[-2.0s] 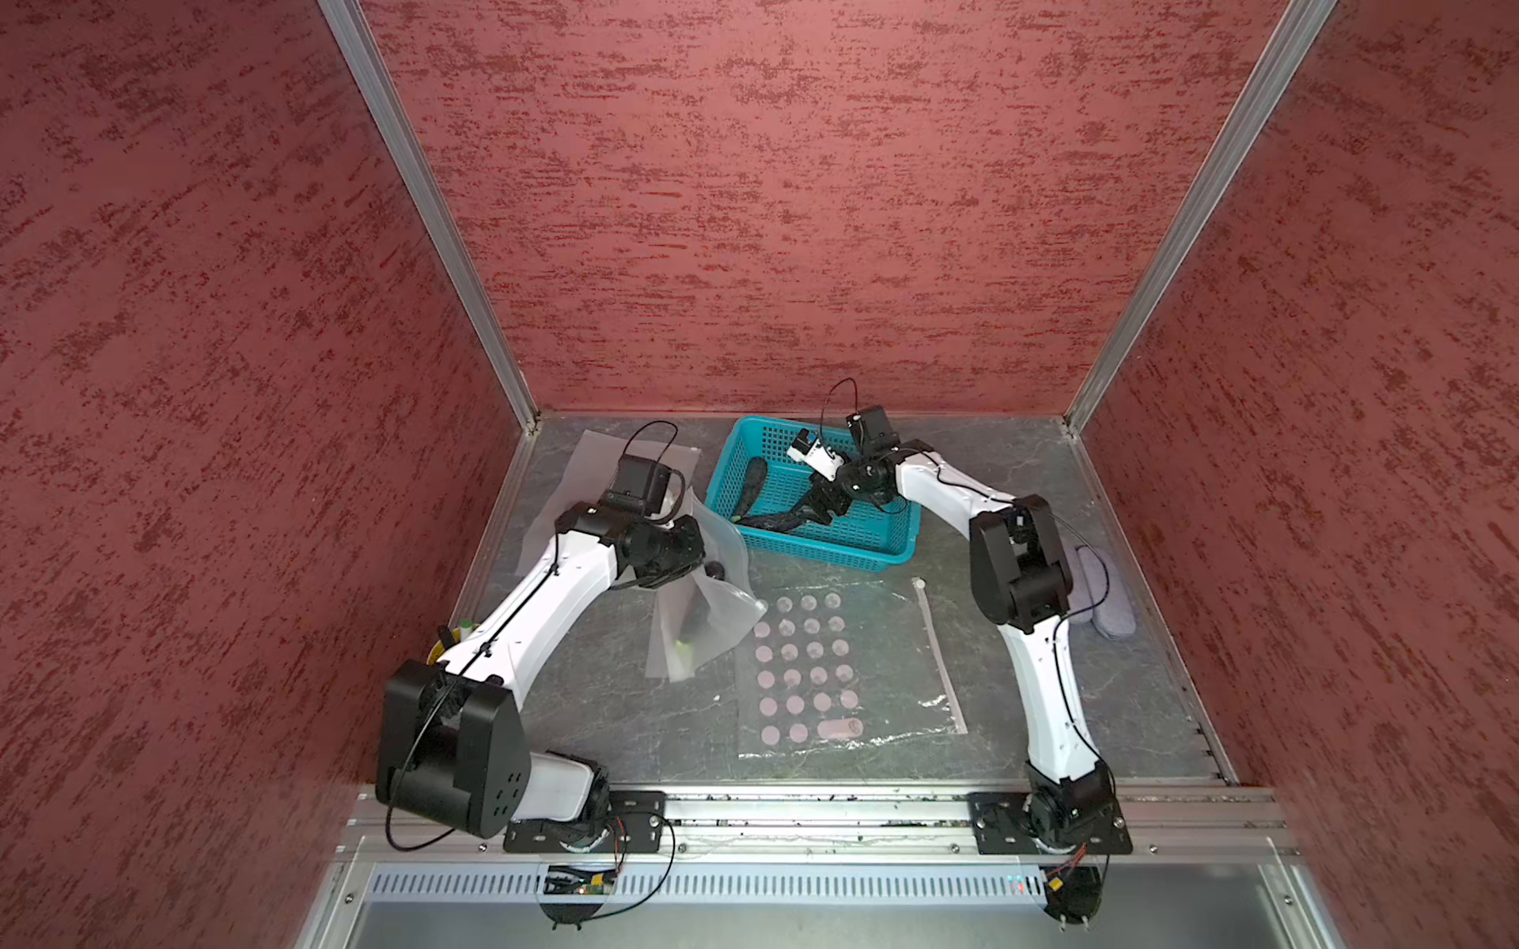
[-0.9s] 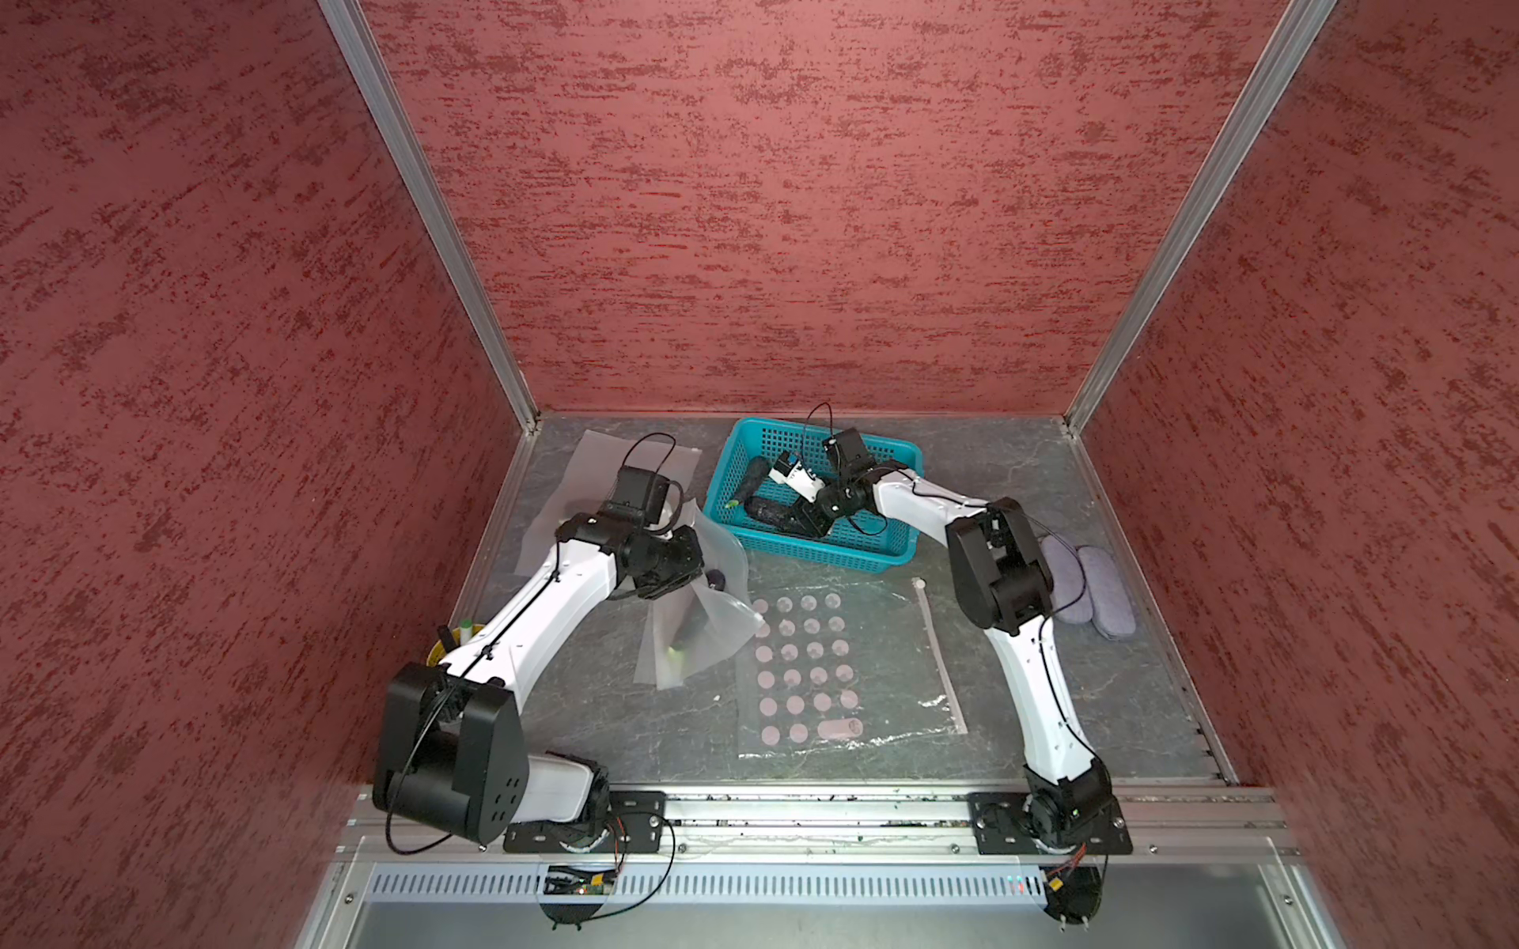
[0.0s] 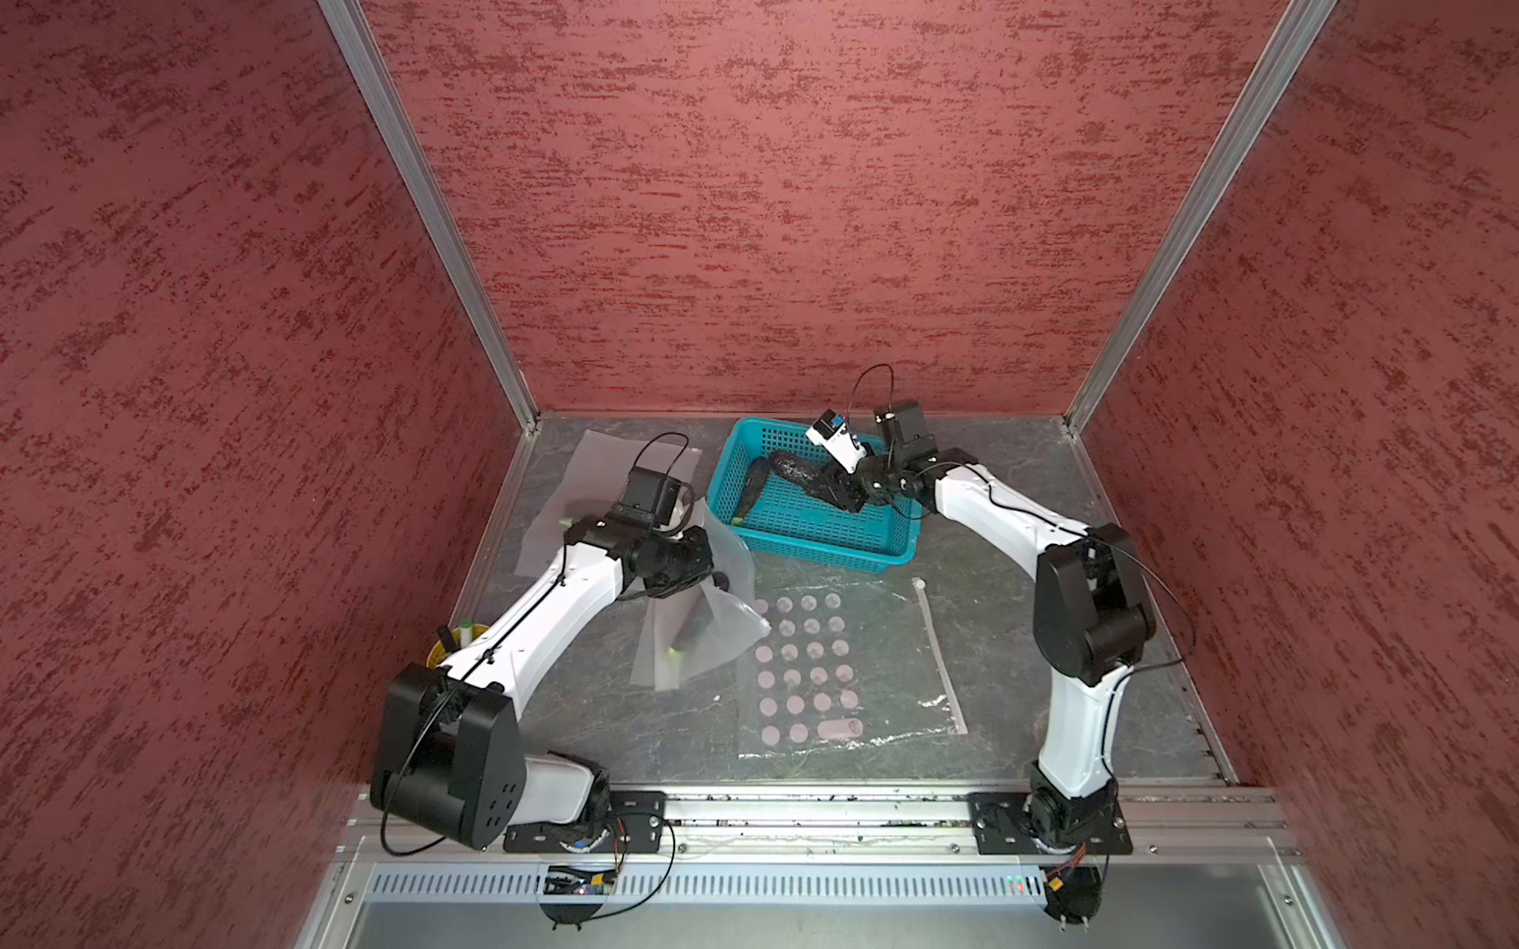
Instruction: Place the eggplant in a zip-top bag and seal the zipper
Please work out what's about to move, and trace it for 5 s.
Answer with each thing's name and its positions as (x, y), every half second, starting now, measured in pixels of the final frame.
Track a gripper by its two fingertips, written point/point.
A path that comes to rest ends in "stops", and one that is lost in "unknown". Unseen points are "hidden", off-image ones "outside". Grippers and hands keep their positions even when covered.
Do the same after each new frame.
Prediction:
dark purple eggplant: (807, 477) (800, 527) (798, 542) (795, 549) (792, 552) (780, 558) (757, 562) (739, 559) (744, 561) (740, 562) (717, 562)
robot's left gripper: (710, 570)/(710, 570) (733, 553)/(733, 553) (732, 553)/(732, 553) (723, 555)/(723, 555) (714, 566)/(714, 566) (727, 574)/(727, 574) (737, 571)/(737, 571) (739, 558)/(739, 558) (732, 555)/(732, 555) (728, 548)/(728, 548) (720, 533)/(720, 533)
robot's right gripper: (807, 488)/(817, 475) (793, 535)/(802, 520) (797, 561)/(805, 550) (794, 544)/(801, 533) (797, 563)/(803, 554) (788, 554)/(794, 544) (759, 552)/(765, 543) (731, 541)/(743, 529) (746, 509)/(758, 497) (751, 528)/(757, 523) (742, 556)/(750, 548)

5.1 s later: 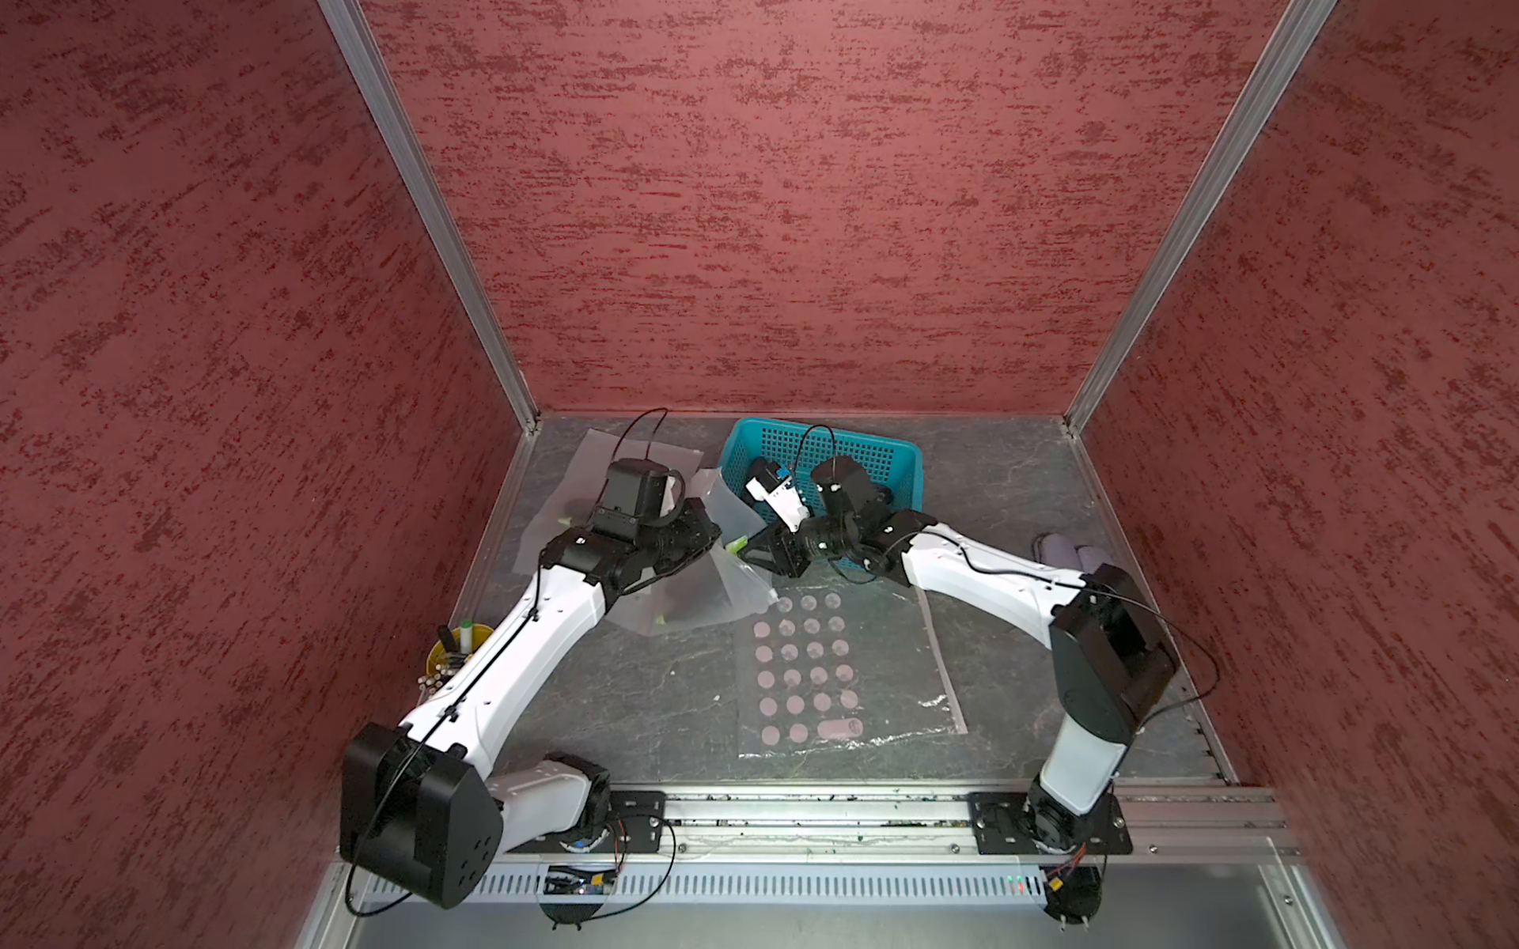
dark purple eggplant: (712, 562) (711, 550) (706, 544) (715, 556) (720, 572) (722, 582) (720, 584) (713, 587) (698, 597) (684, 604) (677, 605)
robot's left gripper: (718, 531)/(718, 531) (708, 516)/(708, 516) (698, 512)/(698, 512) (722, 515)/(722, 515) (737, 536)/(737, 536) (739, 545)/(739, 545) (741, 544)/(741, 544) (737, 535)/(743, 532) (683, 503)/(715, 492) (681, 514)/(719, 523) (703, 526)/(743, 543)
robot's right gripper: (741, 553)/(751, 543) (765, 529)/(779, 511) (772, 545)/(783, 523) (768, 566)/(777, 531) (788, 585)/(793, 540) (786, 576)/(789, 526) (763, 580)/(762, 548) (758, 572)/(758, 571) (734, 538)/(734, 537) (723, 526)/(723, 525) (726, 512)/(726, 512)

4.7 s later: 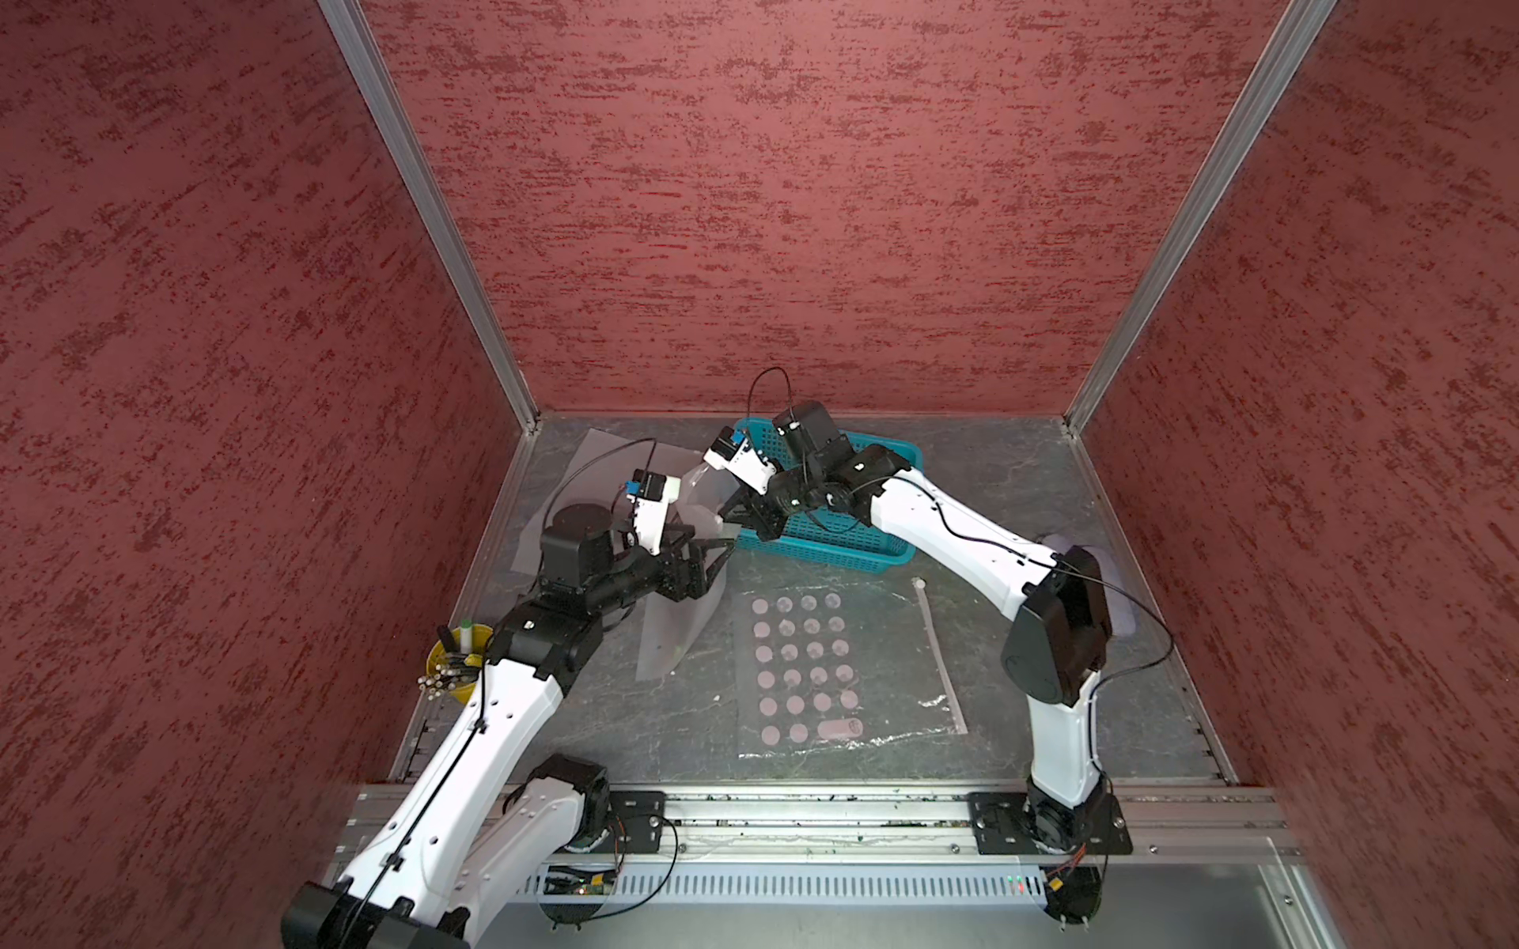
frosted zip-top bag: (684, 584) (682, 584) (679, 581) (672, 576) (669, 574) (697, 587) (708, 602) stops
robot's left gripper: (696, 529)/(733, 544) (697, 529)/(735, 541) (695, 523)/(718, 529) (700, 525)/(703, 526) (709, 526)/(709, 526) (739, 542)/(739, 542) stops
robot's right gripper: (722, 514)/(723, 513) (726, 512)/(727, 511) (730, 520)/(731, 520) (731, 532)/(732, 532) (740, 529)/(747, 514) (760, 533)/(759, 499) (757, 539)/(751, 511) (747, 542)/(742, 519) (738, 535)/(735, 521) stops

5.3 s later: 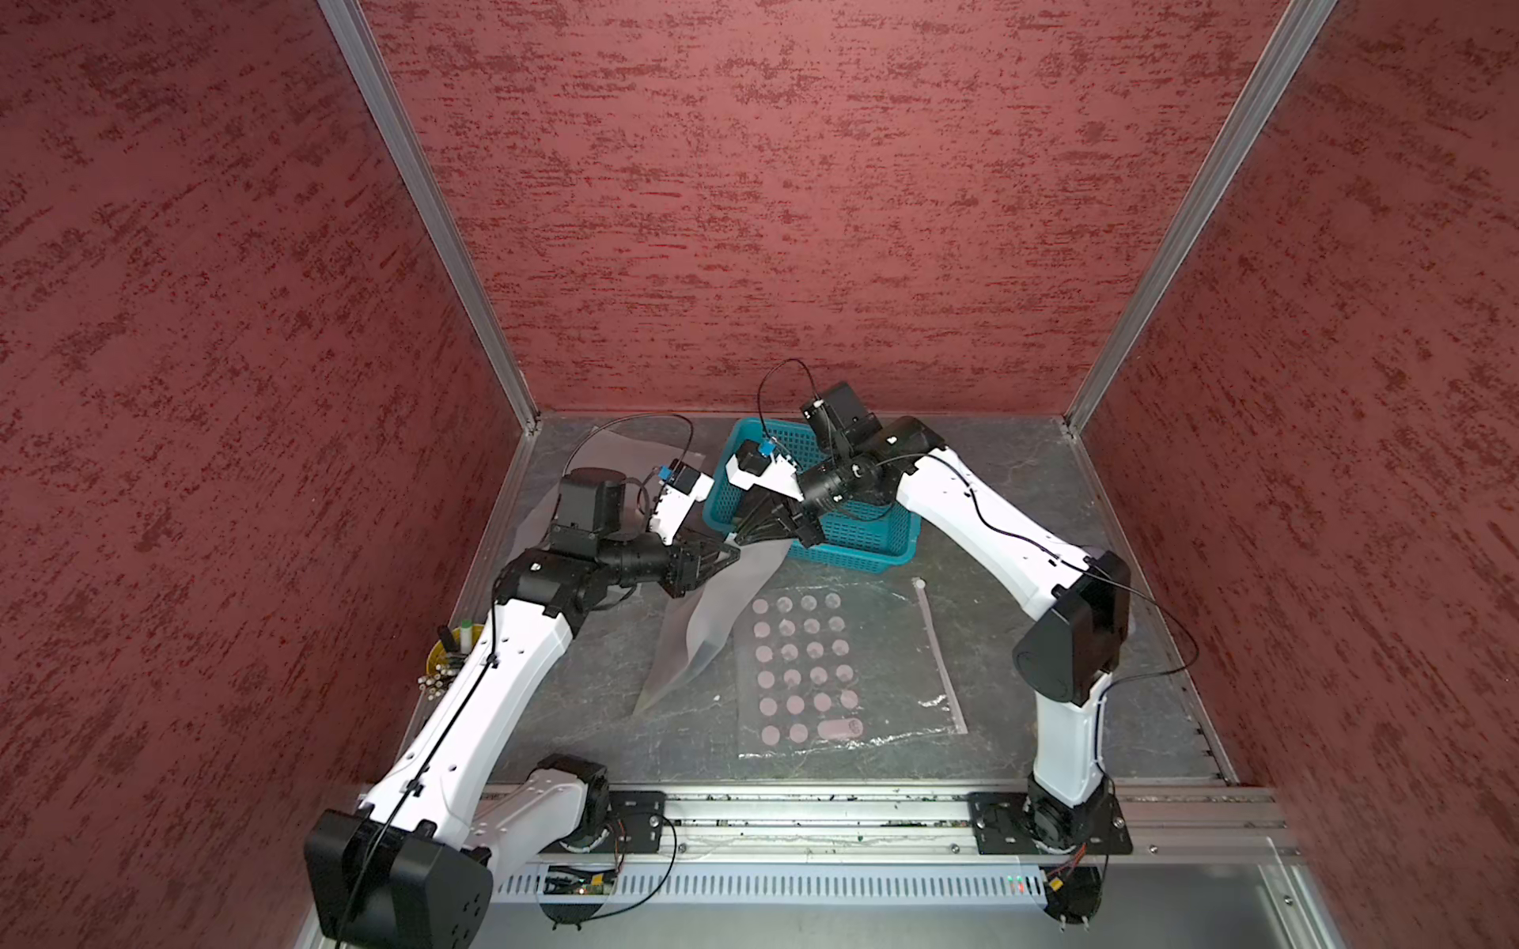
dark purple eggplant: (688, 626) (688, 626) (684, 626) (678, 624) (676, 622) (676, 622) (675, 621) (654, 607) (642, 606) (634, 601) (633, 597)
frosted zip-top bag: (705, 607) (705, 607) (700, 610) (694, 605) (693, 600) (693, 600) (692, 599) (676, 583) (663, 580) (656, 574) (654, 568)
robot's left gripper: (729, 547)/(738, 554) (731, 551)/(731, 551) (716, 548)/(716, 548) (706, 545)/(706, 545) (704, 536)/(727, 552) (719, 528)/(732, 536) (725, 531)/(725, 531) (695, 519)/(695, 519) (662, 501)/(662, 501) (643, 493)/(643, 493) (649, 493)/(649, 493)
robot's right gripper: (738, 539)/(737, 536) (737, 542)/(737, 539) (732, 543)/(731, 540) (730, 540)/(729, 538) (737, 535)/(737, 533) (737, 534)/(737, 532) (737, 534)/(737, 532) (734, 528)/(734, 525) (748, 522)/(748, 520) (774, 522)/(774, 520) (779, 525)/(784, 510)

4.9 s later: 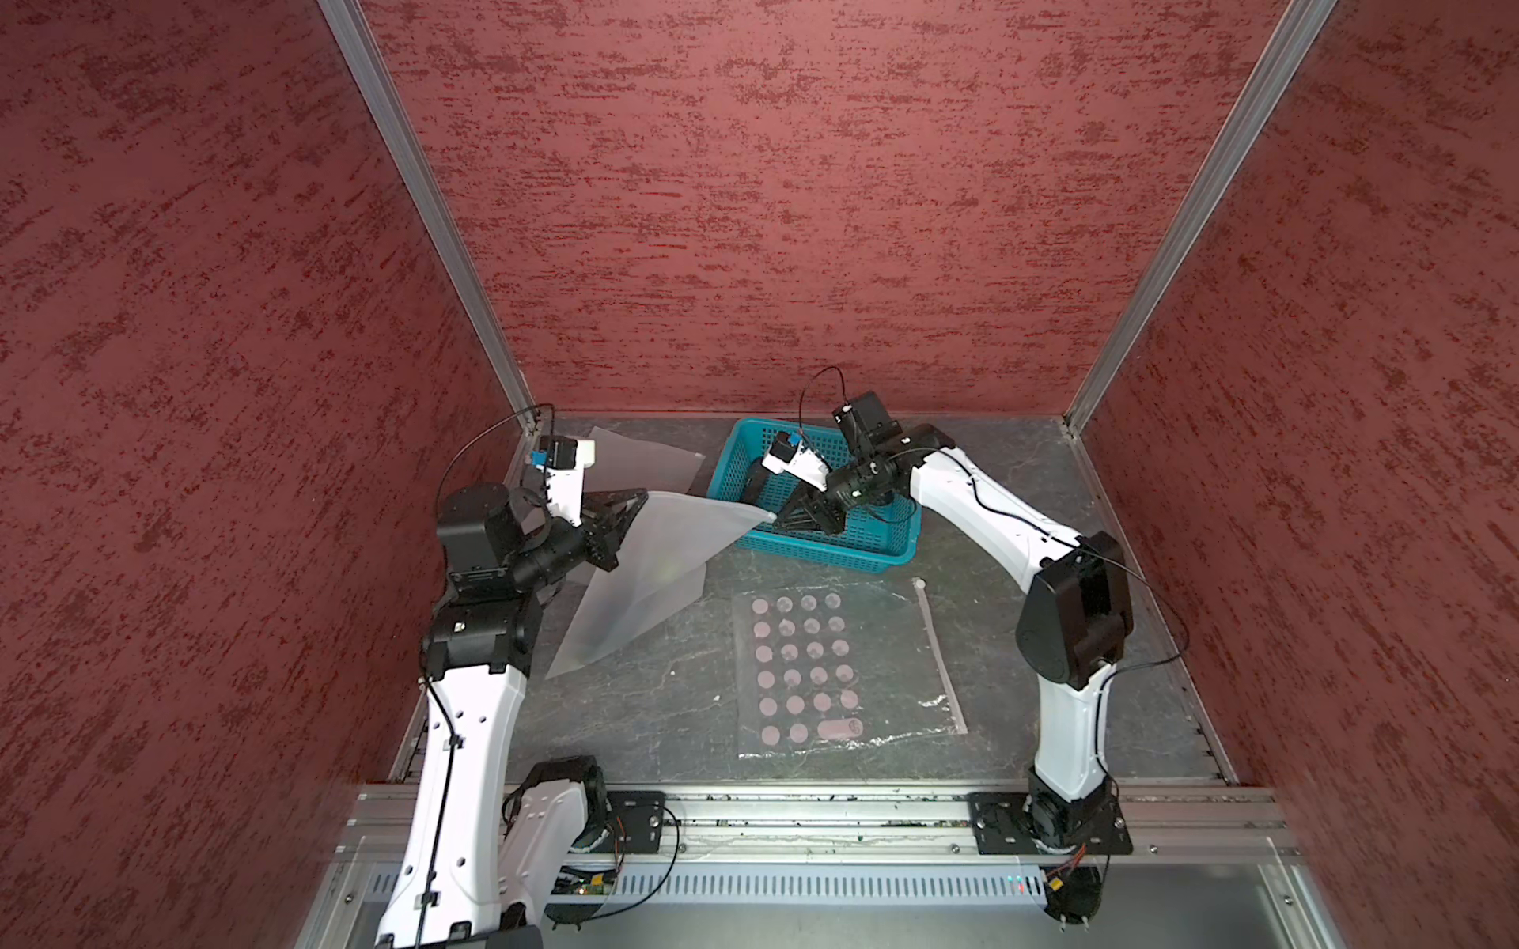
dark purple eggplant: (629, 598) (644, 596) (658, 594) (657, 603) (638, 655) (622, 667) (615, 664) (612, 664) (608, 669) stops
frosted zip-top bag: (650, 569) (664, 563) (678, 557) (673, 561) (646, 606) (639, 624) (641, 626) stops
robot's left gripper: (644, 493)/(644, 493) (682, 503)/(682, 503) (687, 494)/(687, 494) (639, 464)/(639, 464) (609, 507)/(609, 507) (586, 518)/(586, 518) (577, 526)/(612, 514) (626, 515)/(667, 506) (671, 577)/(706, 560) (667, 613)/(703, 594) (704, 576)/(742, 562)
robot's right gripper: (779, 523)/(780, 518) (785, 505)/(798, 468) (782, 500)/(796, 461) (783, 492)/(800, 448) (790, 478)/(811, 436) (791, 496)/(812, 456) (794, 499)/(816, 461) (814, 480)/(847, 452) (818, 475)/(851, 449) (826, 479)/(862, 458) (891, 512)/(930, 510)

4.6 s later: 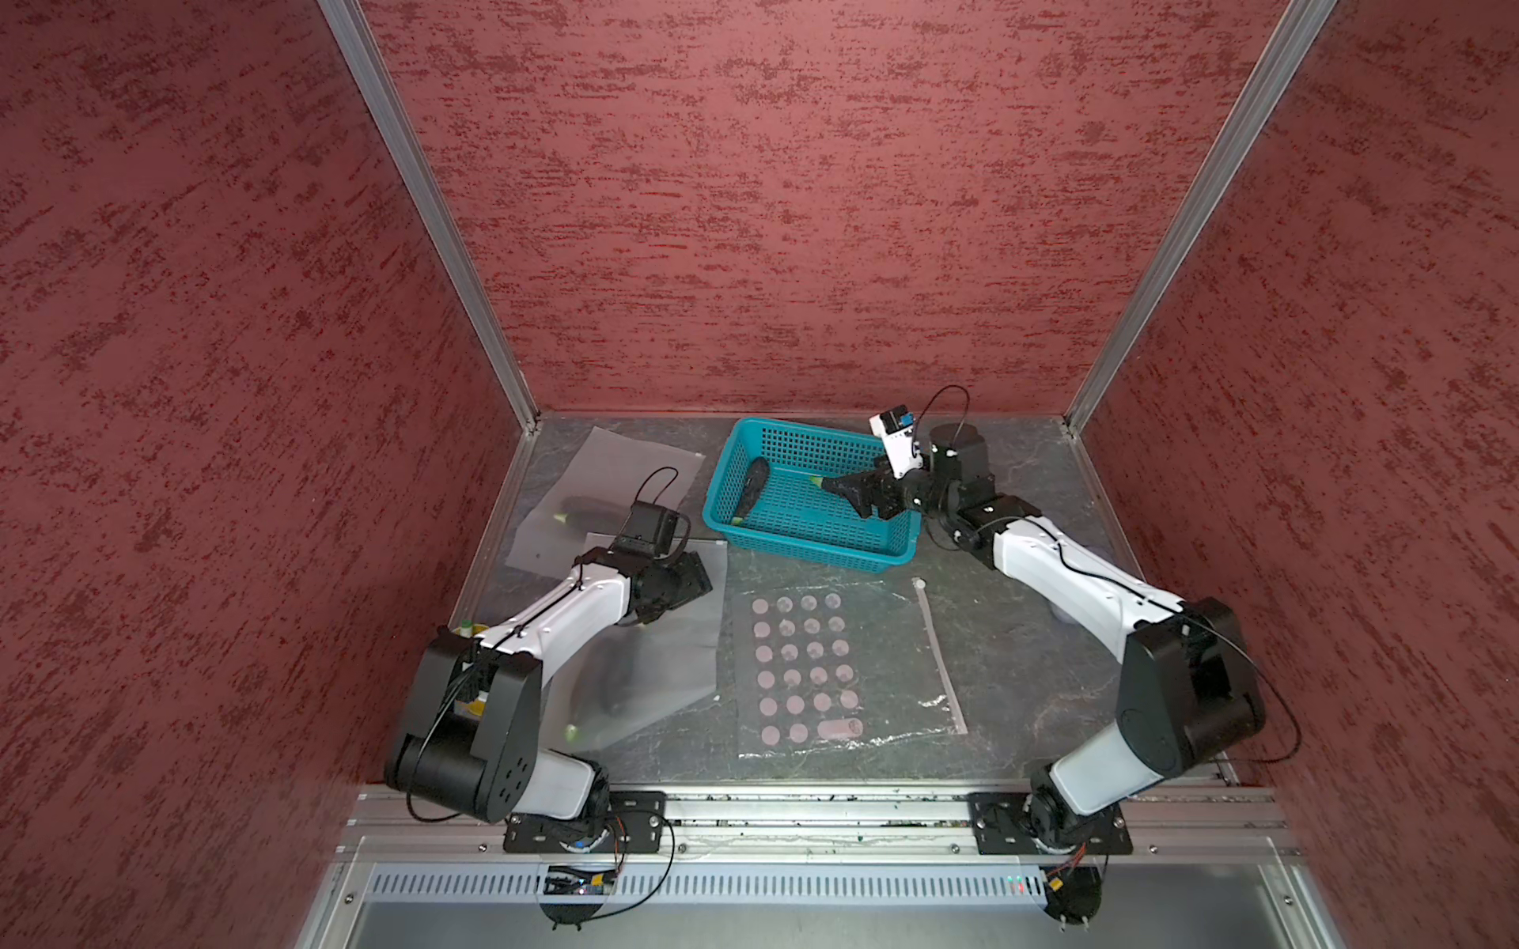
frosted zip-top bag: (636, 636) (636, 637) (636, 638) (636, 638) (634, 640) (616, 642) stops
clear zip bag with pink dots: (845, 669) (845, 669) (845, 669) (835, 671) (820, 664) (796, 654) (779, 644) (779, 644) (786, 646) stops
robot's left gripper: (670, 601)/(707, 582) (712, 579)/(751, 566) (734, 578)/(773, 569) (736, 583)/(775, 573) (761, 590)/(798, 581) (794, 590)/(824, 581) (787, 602)/(824, 596) (798, 613)/(831, 610) (816, 608)/(817, 608) stops
robot's right gripper: (839, 480)/(876, 462) (897, 526)/(936, 527) (918, 603)/(952, 611) (907, 626)/(915, 629) (874, 608)/(875, 609) (820, 591)/(822, 591) (805, 555)/(806, 555) (792, 559)/(793, 560) (788, 561)/(796, 563) (834, 527)/(853, 523) (857, 586)/(881, 578)

